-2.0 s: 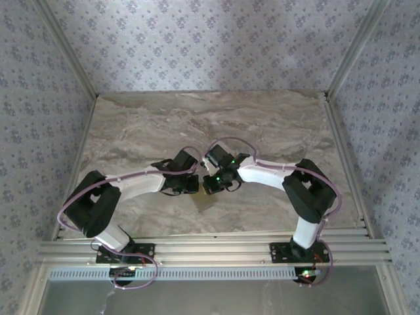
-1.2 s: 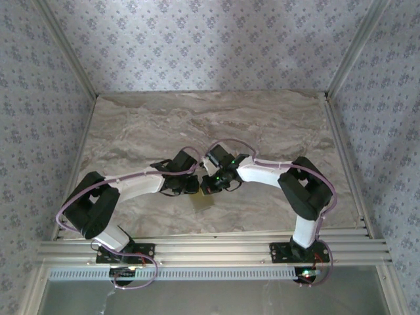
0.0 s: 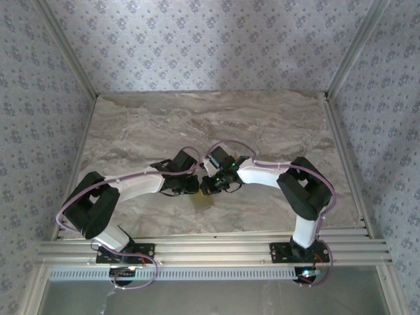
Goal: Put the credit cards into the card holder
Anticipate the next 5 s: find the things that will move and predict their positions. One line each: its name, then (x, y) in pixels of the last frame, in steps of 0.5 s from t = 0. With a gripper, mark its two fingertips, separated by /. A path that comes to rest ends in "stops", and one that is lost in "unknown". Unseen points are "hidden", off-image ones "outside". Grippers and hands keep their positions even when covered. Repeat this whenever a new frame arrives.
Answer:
robot's left gripper: (194, 189)/(196, 189) (194, 189)/(196, 189) (194, 189)/(196, 189) (194, 189)/(196, 189) (195, 189)/(197, 189) (195, 189)/(197, 189) (195, 189)/(197, 189) (195, 189)/(197, 189) (195, 188)/(197, 188) (194, 188)/(196, 188) (179, 193)/(181, 192)

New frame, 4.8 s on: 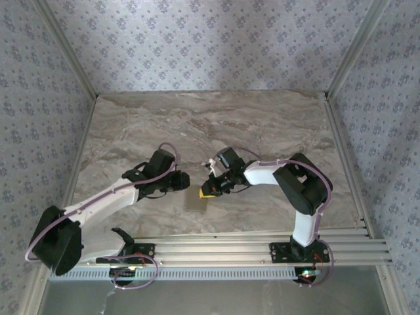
robot's left gripper: (183, 183)/(188, 182) (175, 202)/(176, 202) (178, 202)/(179, 202) (179, 202)/(179, 202) (179, 203)/(179, 203) (179, 203)/(179, 202) (179, 203)/(179, 202) (179, 203)/(179, 203) (179, 203)/(179, 202) (178, 202)/(180, 202) (173, 191)/(182, 189)
robot's right gripper: (201, 195)/(201, 195) (202, 193)/(202, 194) (200, 192)/(200, 192) (197, 193)/(197, 193) (195, 194)/(195, 194) (194, 195)/(195, 195) (194, 196)/(194, 196) (194, 197)/(194, 197) (193, 197)/(194, 197) (192, 198)/(192, 198) (198, 194)/(198, 194)

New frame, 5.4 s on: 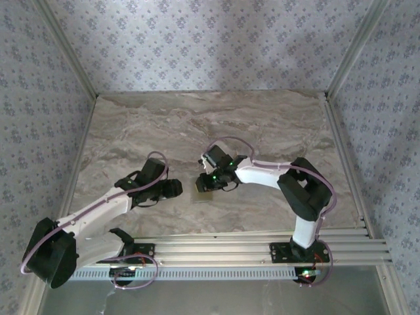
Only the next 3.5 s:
robot's left gripper: (169, 192)/(179, 189) (159, 179)/(176, 173) (136, 156)/(160, 149) (114, 159)/(137, 151) (112, 160)/(135, 155) (112, 155)/(135, 151) stops
robot's right gripper: (199, 189)/(205, 188) (195, 177)/(215, 172) (247, 137)/(271, 139) (281, 150)/(305, 154) (284, 153)/(307, 156) (284, 151)/(307, 154) stops

